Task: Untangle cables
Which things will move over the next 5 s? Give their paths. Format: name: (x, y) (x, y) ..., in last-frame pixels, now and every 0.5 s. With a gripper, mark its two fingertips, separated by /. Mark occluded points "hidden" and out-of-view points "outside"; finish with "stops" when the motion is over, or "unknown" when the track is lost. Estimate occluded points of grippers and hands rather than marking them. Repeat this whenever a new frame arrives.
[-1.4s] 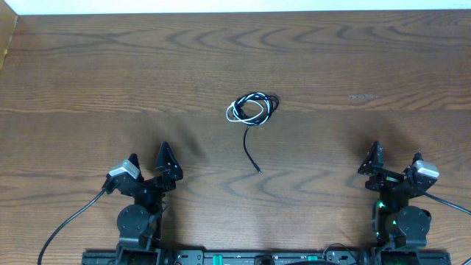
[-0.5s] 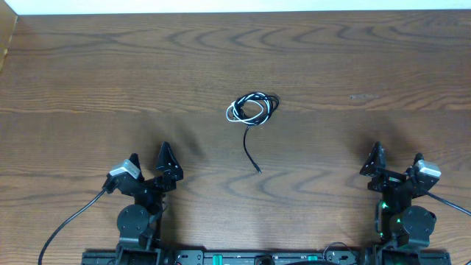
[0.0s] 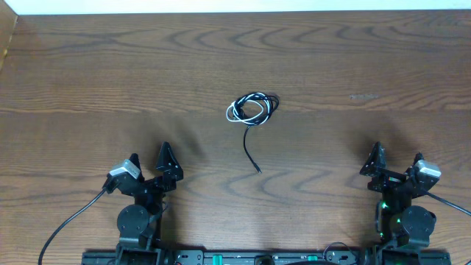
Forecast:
robot's right gripper: (378, 144)/(416, 155) (378, 144)/(416, 155) (378, 144)/(416, 155) (378, 144)/(416, 155) (378, 144)/(416, 155) (378, 144)/(416, 155) (378, 144)/(416, 155) (378, 144)/(416, 155) (378, 144)/(416, 155) (376, 144)/(414, 155) (369, 144)/(407, 153)

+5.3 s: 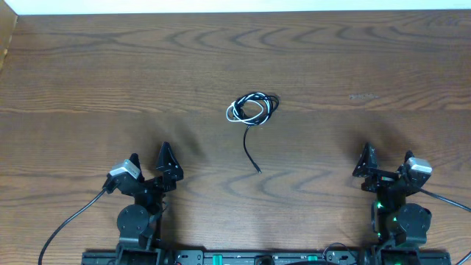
robot's left gripper: (137, 154)/(167, 144) (137, 154)/(167, 144) (137, 154)/(167, 144) (136, 154)/(166, 144) (137, 154)/(166, 144) (156, 171)/(186, 164) (142, 173)/(182, 165) (154, 152)/(193, 141) (181, 146)/(182, 146) (187, 162)/(188, 162) (186, 157)/(188, 156)
robot's right gripper: (368, 144)/(406, 153) (369, 144)/(407, 152) (369, 144)/(407, 152) (369, 144)/(407, 152) (351, 147)/(388, 149) stops

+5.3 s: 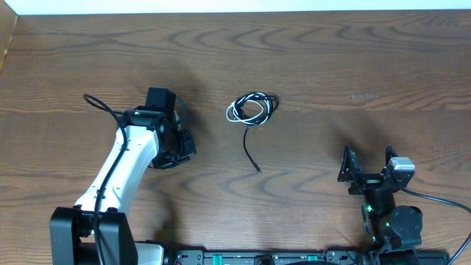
black cable: (256, 114) (256, 114) (256, 114) (256, 114) (256, 114) (256, 114) (256, 114) (256, 114) (256, 114) (248, 128) (236, 149)
white cable: (248, 110) (248, 110) (248, 110) (248, 110) (248, 110) (248, 110) (248, 110) (248, 110) (248, 110) (242, 124) (234, 146)
robot's right gripper: (348, 147)/(385, 149) (348, 147)/(386, 149) (331, 154)/(365, 148) (348, 153)/(390, 145) (337, 126)/(376, 125) (315, 136)/(349, 141) (315, 134)/(315, 134) (266, 116)/(289, 125) (255, 106)/(281, 117) (260, 125)/(260, 125) (251, 151)/(251, 151)

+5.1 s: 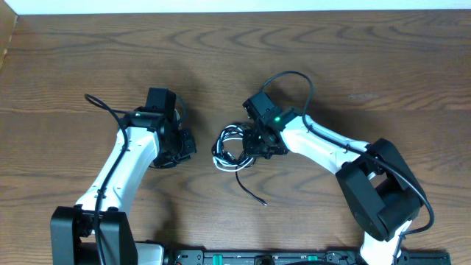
white cable: (233, 149) (227, 152) (223, 154) stops
robot's left gripper: (187, 156)/(188, 156) (187, 157)/(188, 157) (186, 157)/(189, 157) (186, 157)/(189, 156) (186, 157)/(189, 156) (184, 157)/(188, 156) (178, 159)/(182, 158) stops
robot's right gripper: (250, 152)/(250, 152) (228, 138)/(245, 136) (222, 138)/(236, 135) (224, 130)/(249, 126) (229, 128)/(229, 128) (214, 136)/(226, 133) (216, 147)/(220, 146) (211, 132)/(221, 129) (234, 130)/(249, 125) (234, 130)/(249, 126) (236, 133)/(249, 130)

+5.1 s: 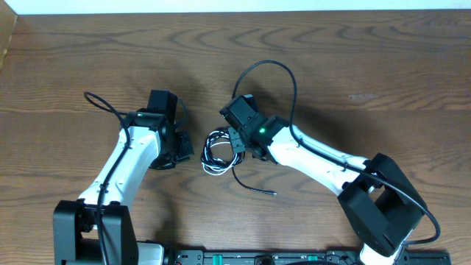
robot's right gripper: (238, 134)/(248, 132) (244, 136)/(244, 136) (239, 135)/(239, 135) (239, 135)/(239, 135) (239, 135)/(239, 135) (228, 136)/(249, 134) (238, 135)/(239, 135) (234, 136)/(243, 134) (227, 137)/(250, 134) (229, 138)/(248, 135) (224, 139)/(243, 136)

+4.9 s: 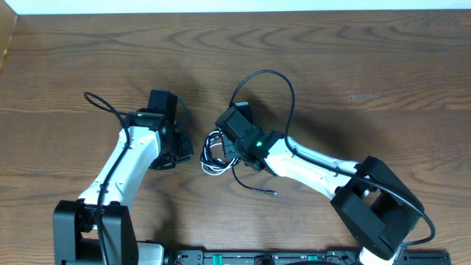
robot's left gripper: (177, 160)/(185, 157) (177, 160)/(185, 157) (177, 160)/(185, 157) (177, 160)/(185, 157) (177, 160)/(185, 157) (177, 160)/(185, 157) (177, 160)/(185, 157) (177, 160)/(185, 157) (177, 160)/(185, 157) (177, 160)/(185, 157) (191, 157)/(201, 155)
robot's right gripper: (230, 138)/(237, 137) (218, 125)/(235, 123) (209, 130)/(221, 128) (206, 142)/(216, 141) (204, 143)/(212, 142) (205, 144)/(211, 143) (200, 144)/(210, 142) (202, 145)/(208, 143) (197, 149)/(207, 147) (203, 147)/(206, 146) (205, 143)/(211, 142)

